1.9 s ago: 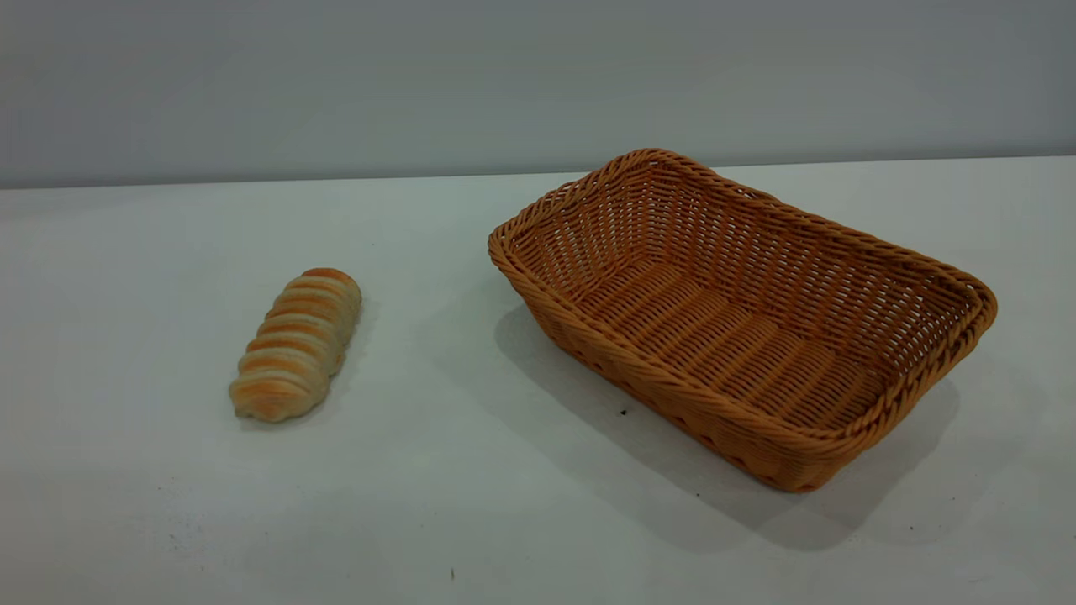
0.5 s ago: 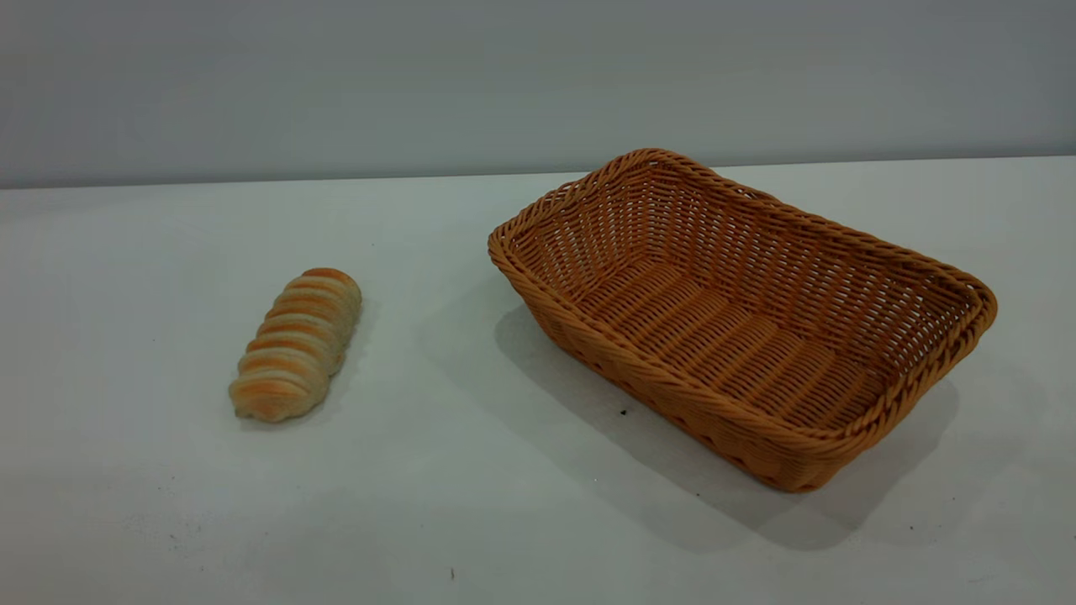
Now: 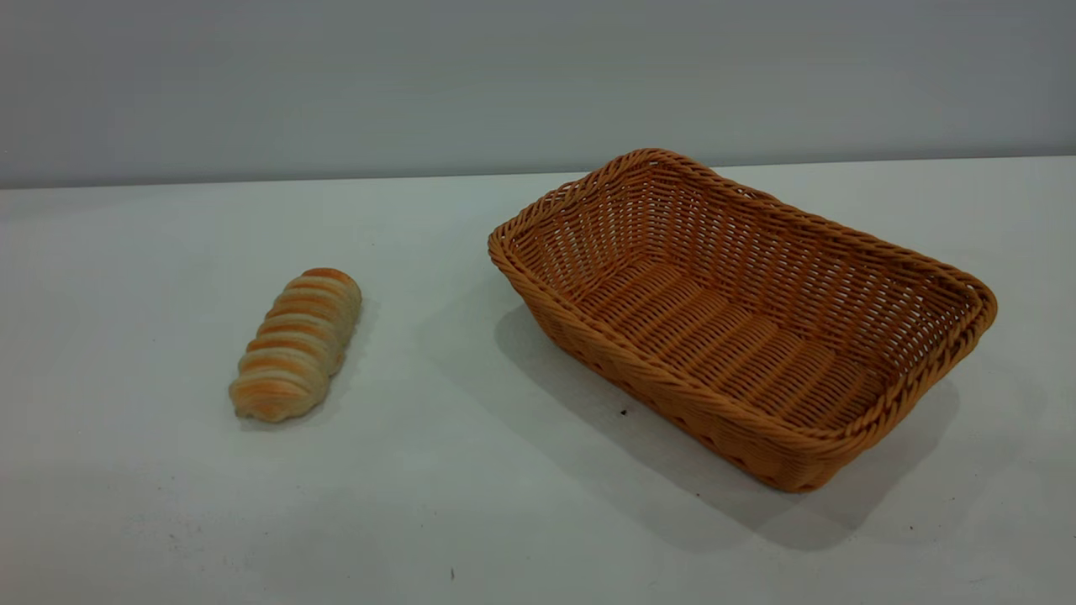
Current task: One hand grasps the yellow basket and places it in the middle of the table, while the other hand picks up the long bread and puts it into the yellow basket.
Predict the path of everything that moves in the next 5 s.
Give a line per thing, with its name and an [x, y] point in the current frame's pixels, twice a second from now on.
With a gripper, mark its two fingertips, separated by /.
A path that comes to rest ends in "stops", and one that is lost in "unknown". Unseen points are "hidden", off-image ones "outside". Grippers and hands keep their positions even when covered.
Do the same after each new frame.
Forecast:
woven wicker basket: [740, 323] [740, 323] [740, 323] [740, 323] [740, 323] [701, 322] [593, 332] [488, 390] stops
robot's right gripper: outside outside outside [929, 316]/[1007, 353] [882, 380]/[955, 420] [865, 402]/[876, 408] [766, 369]/[777, 373] [670, 382]/[702, 393] [791, 211]/[845, 245] [979, 87]/[1050, 84] [1063, 24]/outside

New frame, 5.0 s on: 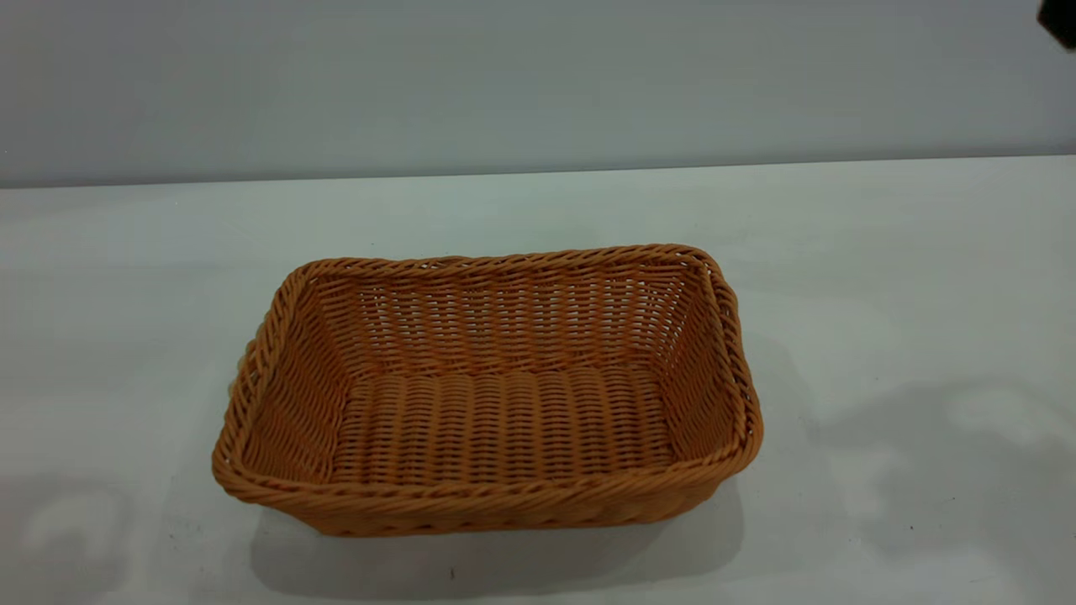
long striped bread: hidden hidden hidden hidden hidden hidden [289, 292] [279, 178] [368, 169] [414, 376] [407, 388]
robot's left gripper: outside [108, 289]/[172, 276] [206, 347]/[254, 337] [222, 339]/[268, 331] [251, 359]/[293, 350] [271, 359]/[274, 358] [256, 299]/[256, 299] [238, 193]/[238, 193] [300, 165]/[300, 165] [342, 285]/[365, 276] [71, 139]/[141, 139]
robot's right gripper: [1066, 37]/outside [1069, 94]/outside [1070, 94]/outside [1068, 93]/outside [1068, 92]/outside [1069, 90]/outside [1070, 90]/outside [1070, 90]/outside [1070, 89]/outside [1072, 89]/outside outside

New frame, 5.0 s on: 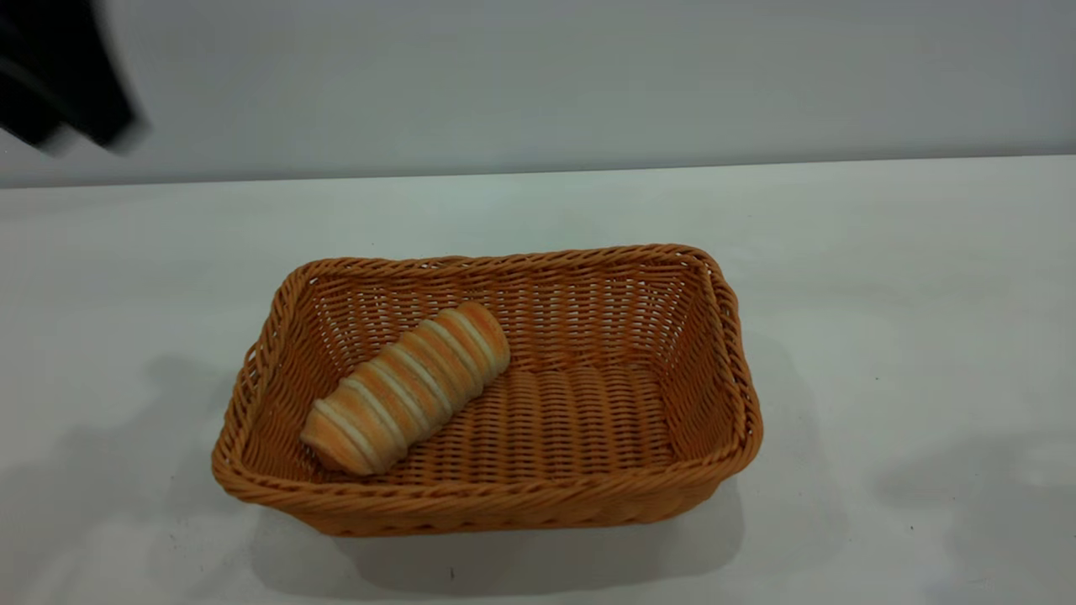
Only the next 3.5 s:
robot's left gripper: [71, 139]/[141, 139] outside outside outside outside outside outside outside

